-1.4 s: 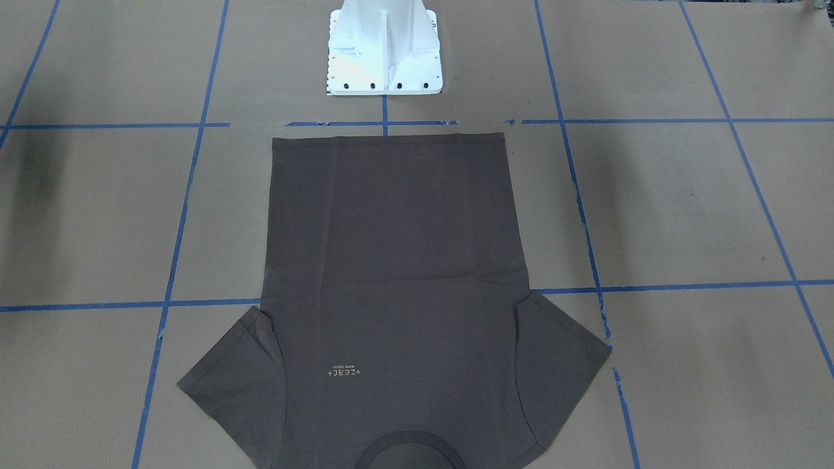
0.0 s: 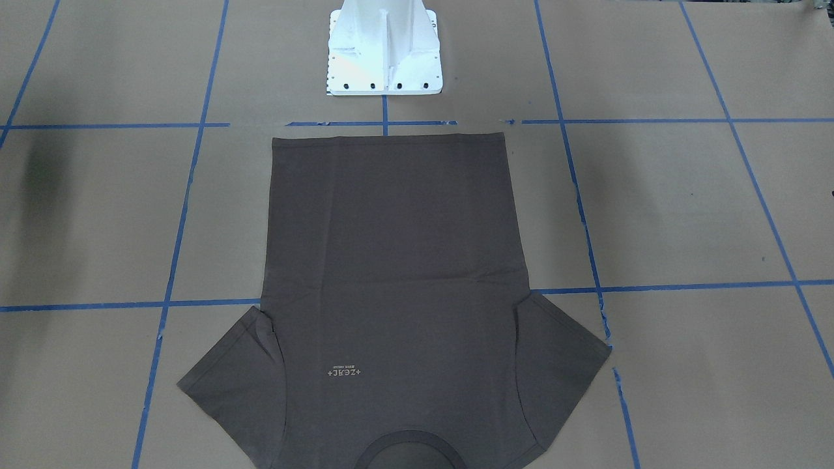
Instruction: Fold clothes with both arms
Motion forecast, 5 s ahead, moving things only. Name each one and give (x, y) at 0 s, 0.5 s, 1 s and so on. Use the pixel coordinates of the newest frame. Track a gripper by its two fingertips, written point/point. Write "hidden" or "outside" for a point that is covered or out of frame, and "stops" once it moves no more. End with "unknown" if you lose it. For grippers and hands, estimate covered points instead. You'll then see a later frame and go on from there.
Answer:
robot's right gripper: outside (83, 311)/(30, 319) (174, 374)/(131, 366) (199, 386)/(164, 372) (199, 389)/(169, 376) (199, 390)/(174, 379) (191, 386)/(182, 382) (202, 385)/(202, 385) (287, 377)/(287, 377) (319, 388)/(318, 387) (363, 386)/(334, 378)

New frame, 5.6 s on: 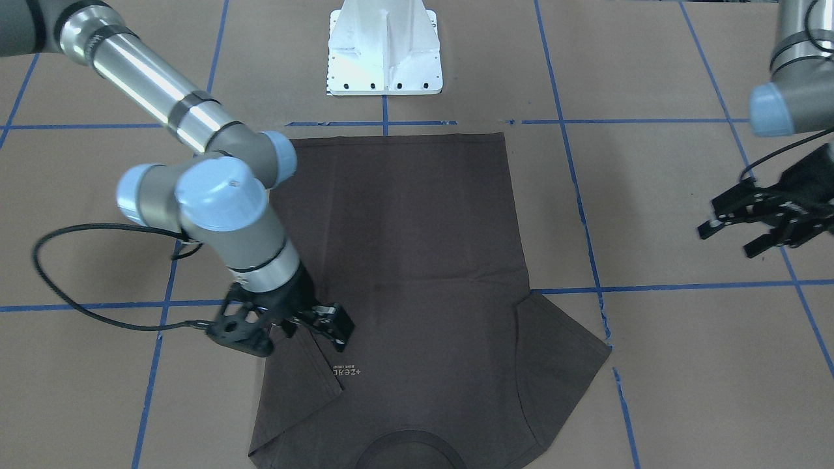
robot's left gripper: (740, 256)/(696, 240) (644, 303)/(599, 301) (632, 355)/(590, 356) (615, 353)/(582, 353) (614, 353)/(584, 354) (616, 356)/(589, 357) (604, 358)/(599, 358) (602, 359)/(602, 359) (613, 364)/(594, 365) (617, 365)/(599, 366) (620, 363)/(601, 365)
robot's right gripper: (342, 347)/(295, 335) (239, 317)/(197, 305) (193, 288)/(153, 279) (192, 283)/(152, 275) (193, 285)/(153, 277) stops

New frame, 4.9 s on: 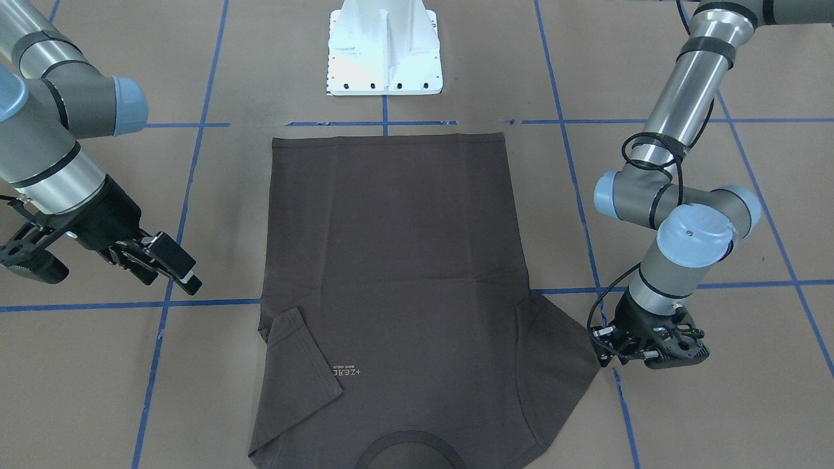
robot's left gripper: (620, 364)/(602, 366) (618, 362)/(599, 364) (616, 361)/(597, 363) (610, 358)/(595, 360) (592, 356)/(591, 356) (538, 345)/(537, 345) (473, 350)/(472, 350) (463, 361)/(461, 361) (484, 336)/(458, 341) (498, 274)/(470, 273) (504, 245)/(476, 243)
robot's right gripper: (196, 290)/(156, 282) (196, 291)/(156, 282) (195, 293)/(155, 283) (194, 294)/(154, 285) (193, 295)/(153, 285) (193, 294)/(153, 285) (196, 293)/(156, 283) (201, 291)/(162, 281) (241, 262)/(200, 255) (298, 183)/(260, 173) (309, 153)/(278, 141)

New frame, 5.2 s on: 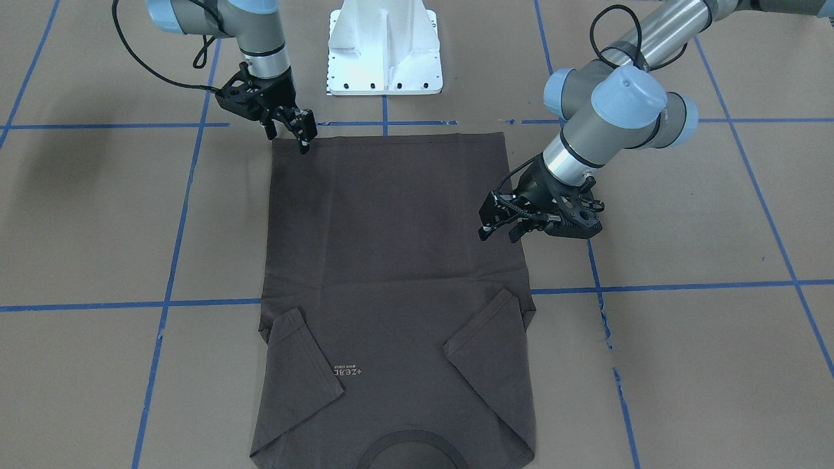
robot's left gripper: (508, 244)/(480, 242) (510, 244)/(481, 242) (511, 245)/(483, 243) (507, 239)/(478, 238) (499, 173)/(472, 173) (506, 140)/(482, 144) (505, 137)/(483, 142) (498, 140)/(491, 142) (490, 128)/(489, 128) (497, 130)/(490, 132) (503, 135)/(490, 138)
robot's right gripper: (304, 153)/(274, 140) (291, 150)/(262, 136) (286, 145)/(270, 137) (280, 138)/(280, 138) (283, 129)/(283, 129) (280, 127)/(280, 127) (278, 127)/(277, 127) (277, 126)/(277, 126) stops

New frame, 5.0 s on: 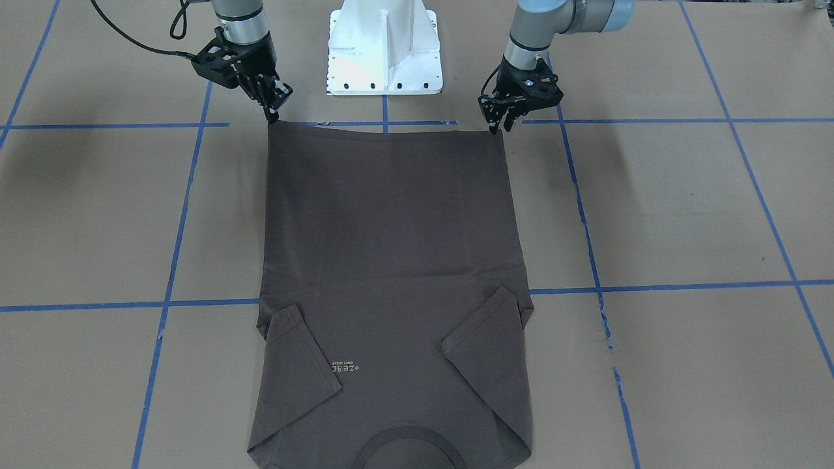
dark brown T-shirt: (391, 305) (391, 305) (391, 305) (391, 305) (391, 305) (389, 301) (386, 291) (380, 283) (373, 276) (373, 294) (374, 312)
robot's left gripper: (503, 135)/(490, 138) (500, 138)/(487, 140) (495, 138)/(491, 139) (495, 139)/(494, 139) (502, 138)/(487, 141) (495, 138)/(492, 139) (483, 115)/(482, 115) (477, 89)/(477, 89) (468, 157)/(467, 157) (491, 267)/(490, 267) (507, 328)/(506, 328)
robot's right gripper: (274, 121)/(273, 120) (274, 121)/(273, 120) (274, 121)/(273, 120) (274, 121)/(274, 120) (274, 121)/(274, 120) (275, 120)/(274, 120) (277, 105)/(276, 104) (268, 64)/(268, 63) (269, 130)/(268, 130) (247, 239)/(246, 239) (227, 326)/(226, 325)

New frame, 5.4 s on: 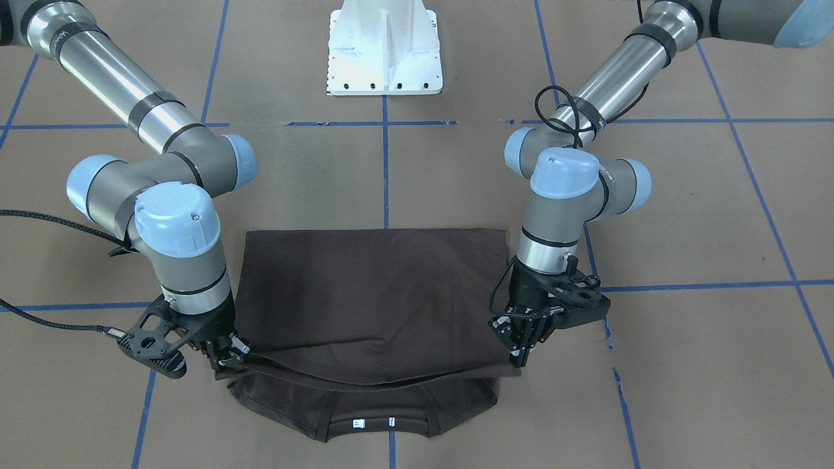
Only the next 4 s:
dark brown T-shirt: (374, 328) (373, 331) (373, 331) (373, 331) (373, 331) (373, 331) (355, 297) (336, 244) (317, 184)
robot's left gripper: (517, 368)/(516, 369) (543, 366)/(523, 371) (552, 354)/(530, 357) (555, 350)/(532, 355) (554, 349)/(532, 354) (557, 349)/(535, 354) (562, 347)/(540, 353) (539, 307)/(518, 309) (483, 235)/(461, 234)
robot's right gripper: (222, 366)/(221, 366) (238, 368)/(226, 363) (264, 285)/(238, 274) (258, 250)/(232, 238) (263, 242)/(239, 232) (258, 237)/(252, 234) (254, 204)/(253, 203) (284, 71)/(283, 71) (298, 59)/(277, 56)

